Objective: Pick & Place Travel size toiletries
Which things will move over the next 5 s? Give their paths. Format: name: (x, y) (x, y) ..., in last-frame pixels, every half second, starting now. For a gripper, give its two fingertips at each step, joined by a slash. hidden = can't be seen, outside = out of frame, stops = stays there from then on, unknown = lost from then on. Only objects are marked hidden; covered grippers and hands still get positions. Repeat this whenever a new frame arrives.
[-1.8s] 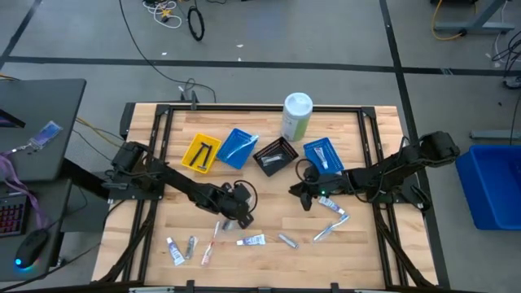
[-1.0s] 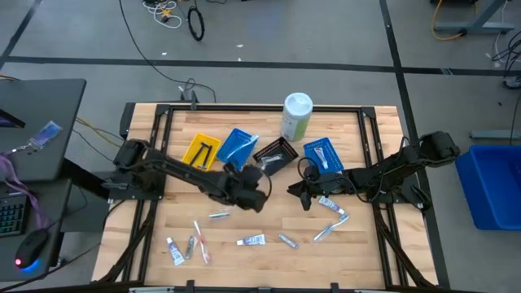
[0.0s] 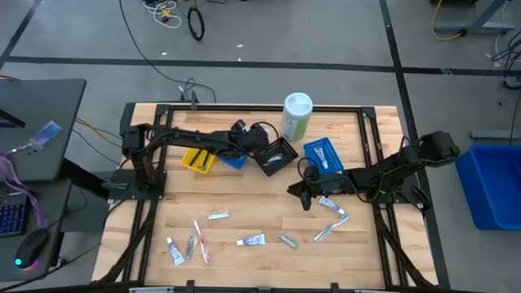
wrapped silver nail clipper: (288, 241) (288, 241) (288, 241) (288, 241) (288, 241) (288, 241) (288, 241) (289, 240) (286, 221) (280, 189) (274, 164)
robot's left gripper: (259, 137)/(260, 138) (252, 137)/(253, 138) (248, 138)/(251, 141) (252, 132)/(257, 137) (245, 124)/(250, 129) (243, 123)/(248, 127) (247, 131)/(251, 136) stops
robot's right gripper: (287, 191)/(289, 188) (286, 182)/(288, 179) (283, 179)/(286, 170) (282, 179)/(285, 170) (275, 200)/(277, 191) (284, 239)/(286, 229) (288, 243)/(292, 234) (291, 242)/(293, 234) (289, 235)/(290, 232) (284, 192)/(285, 189) (279, 159)/(280, 157)

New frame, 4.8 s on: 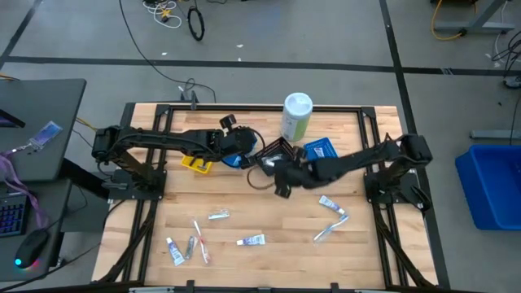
small toothpaste tube: (331, 204) (331, 204) (331, 204) (331, 204) hidden hidden (321, 207) (311, 169) (316, 154) (323, 157) (327, 159)
robot's left gripper: (249, 133)/(252, 139) (250, 133)/(252, 138) (250, 133)/(253, 138) (250, 133)/(253, 138) (249, 132)/(253, 138) (250, 132)/(253, 138) (249, 132)/(252, 138) (230, 134)/(234, 140) (206, 141)/(210, 146) (221, 169)/(222, 175) (221, 178)/(223, 183)
robot's right gripper: (279, 168)/(280, 165) (280, 156)/(280, 153) (282, 159)/(283, 152) (304, 173)/(307, 167) (334, 208)/(338, 198) (336, 211)/(341, 203) (329, 212)/(331, 208) (309, 175)/(312, 170) (325, 159)/(329, 156) (326, 161)/(332, 155) (288, 144)/(293, 138)

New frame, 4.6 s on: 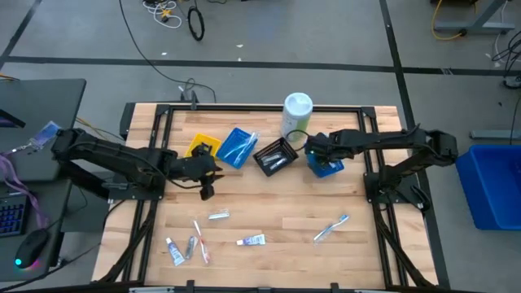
wrapped pink toothbrush: (201, 242) (201, 242) (201, 242) (201, 242) (201, 242) (201, 242) (201, 242) (201, 241) (203, 238) (211, 212) (222, 179)
robot's left gripper: (222, 170)/(224, 175) (221, 181)/(223, 186) (220, 193)/(221, 198) (221, 192)/(223, 198) (222, 190)/(224, 197) (213, 219)/(211, 228) (205, 228)/(203, 237) (200, 227)/(196, 235) (198, 227)/(195, 231) (205, 227)/(204, 229) (232, 189)/(233, 192)
robot's right gripper: (322, 159)/(328, 152) (282, 141)/(287, 135) (280, 142)/(284, 136) (283, 151)/(286, 145) (283, 151)/(286, 146) (284, 152)/(287, 146) (284, 154)/(287, 148) (284, 159)/(286, 153) stops

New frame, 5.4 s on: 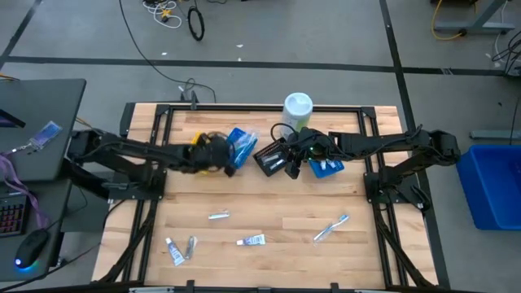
wrapped pink toothbrush: (230, 153) (243, 148) (244, 150) (250, 151) (251, 153) (247, 151) (242, 147) (237, 143) stops
robot's left gripper: (231, 149)/(233, 150) (234, 149)/(237, 151) (233, 144)/(238, 150) (249, 145)/(254, 151) (250, 144)/(254, 150) (251, 147)/(252, 149) (243, 134)/(243, 134) (241, 134)/(242, 134) (238, 131)/(242, 135) (237, 155)/(240, 160) (232, 197)/(233, 203)
robot's right gripper: (279, 156)/(282, 150) (279, 156)/(282, 150) (280, 156)/(282, 150) (279, 156)/(282, 150) (280, 157)/(283, 151) (280, 157)/(283, 151) (280, 157)/(283, 151) (280, 157)/(282, 150) (280, 157)/(283, 151) (288, 163)/(290, 157) (286, 171)/(288, 165)

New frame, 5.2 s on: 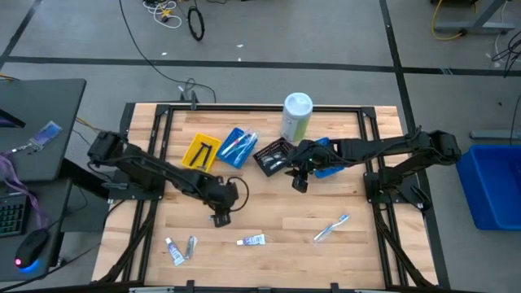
wrapped silver nail clipper: (219, 215) hidden hidden hidden hidden (260, 181) (264, 180) (274, 170) (279, 158) (277, 161) (278, 163)
robot's left gripper: (229, 204)/(230, 211) (215, 210)/(216, 219) (215, 214)/(215, 218) (242, 193)/(242, 197) (252, 182)/(252, 185) (252, 180)/(252, 183) (252, 179)/(252, 185) (252, 177)/(252, 185) (252, 177)/(253, 185) (253, 177)/(254, 185) (253, 185)/(254, 193)
robot's right gripper: (286, 173)/(287, 167) (285, 177)/(286, 171) (279, 182)/(280, 175) (264, 192)/(264, 182) (257, 192)/(258, 180) (256, 186)/(256, 180) (259, 185)/(259, 183) (283, 173)/(284, 170) (283, 158)/(284, 155) (280, 160)/(281, 154) (272, 170)/(274, 160)

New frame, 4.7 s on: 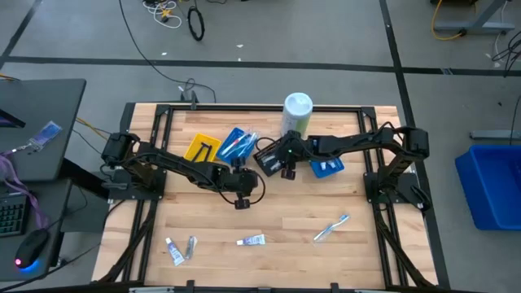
small toothpaste tube: (252, 240) (252, 240) (252, 240) (252, 240) (254, 241) (261, 234) (264, 230) (264, 230) (280, 222) (312, 186) hidden
robot's left gripper: (253, 178)/(254, 186) (253, 193)/(253, 201) (247, 231)/(247, 239) (240, 237)/(241, 246) (243, 241)/(243, 244) (253, 233)/(254, 237) (256, 230)/(256, 234) (256, 229)/(257, 234) (256, 226)/(258, 233) stops
robot's right gripper: (278, 161)/(279, 152) (270, 177)/(272, 166) (269, 202)/(270, 191) (270, 226)/(268, 213) (268, 229)/(267, 217) (266, 242)/(264, 227) (266, 239)/(264, 229) (266, 234)/(265, 228) (281, 227)/(280, 222) (322, 173)/(325, 168) (326, 152)/(331, 148)

